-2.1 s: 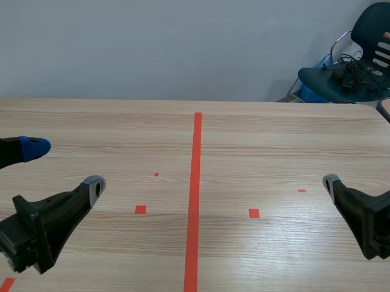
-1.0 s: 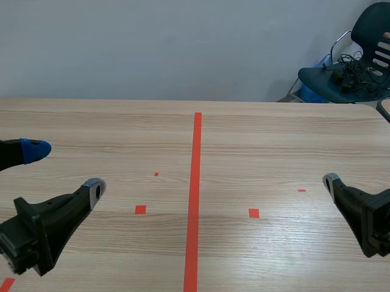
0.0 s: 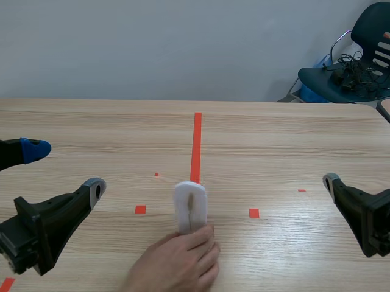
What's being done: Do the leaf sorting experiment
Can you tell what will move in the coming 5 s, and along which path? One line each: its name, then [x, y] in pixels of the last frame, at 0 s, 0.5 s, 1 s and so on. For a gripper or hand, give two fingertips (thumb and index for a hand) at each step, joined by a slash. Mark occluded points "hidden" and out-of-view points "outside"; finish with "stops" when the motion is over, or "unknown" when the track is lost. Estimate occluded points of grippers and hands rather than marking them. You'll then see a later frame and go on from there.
narrow white card with slender leaf: [191, 210] [195, 209] [195, 209] [253, 188] [310, 166] [368, 145] [385, 159] hidden [385, 205] stops
small white card with lobed leaf and blue base: hidden hidden hidden hidden hidden hidden hidden [132, 282] [177, 213] stops
human hand: [179, 234]/[211, 227] outside outside outside outside outside outside [108, 278]/[156, 269] [158, 217]/[200, 212] outside outside
robot's right gripper: [335, 171]/outside [314, 182]/[375, 151] [231, 218]/[273, 186] [168, 234]/[199, 204] [203, 194]/[206, 192] [357, 148]/[362, 147] [385, 157]/[389, 157] outside outside [337, 114]/outside [190, 204]/[238, 171]

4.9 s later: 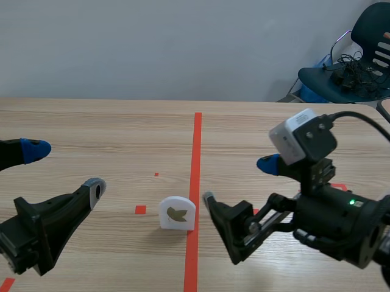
small white card with lobed leaf and blue base: [177, 213] [176, 213] [176, 215] [228, 185] [326, 190] [356, 198] [367, 203] [373, 207] stops
robot's left gripper: [49, 151]/[97, 180] [49, 151]/[97, 180] [49, 151]/[97, 180] [49, 150]/[97, 180] [49, 150]/[97, 180] [49, 150]/[97, 180] [49, 150]/[97, 180] [49, 150]/[97, 180] [76, 154]/[117, 185] [140, 177]/[169, 211] [168, 185]/[172, 189]
robot's right gripper: [208, 192]/[258, 163] [162, 226]/[202, 192] [171, 208]/[177, 203] [213, 174]/[217, 172] [344, 179]/[349, 178] [368, 189]/[373, 189] [369, 190]/outside [379, 106]/outside [344, 116]/outside [341, 128]/outside [340, 131]/outside

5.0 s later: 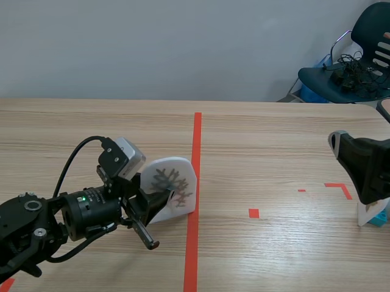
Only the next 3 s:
large white card with branching leaf: [168, 189] [60, 134] [2, 154] [1, 175] [1, 186] stops
robot's left gripper: [168, 185]/[172, 189] [105, 123]/[106, 124] outside outside outside outside outside/[8, 138]

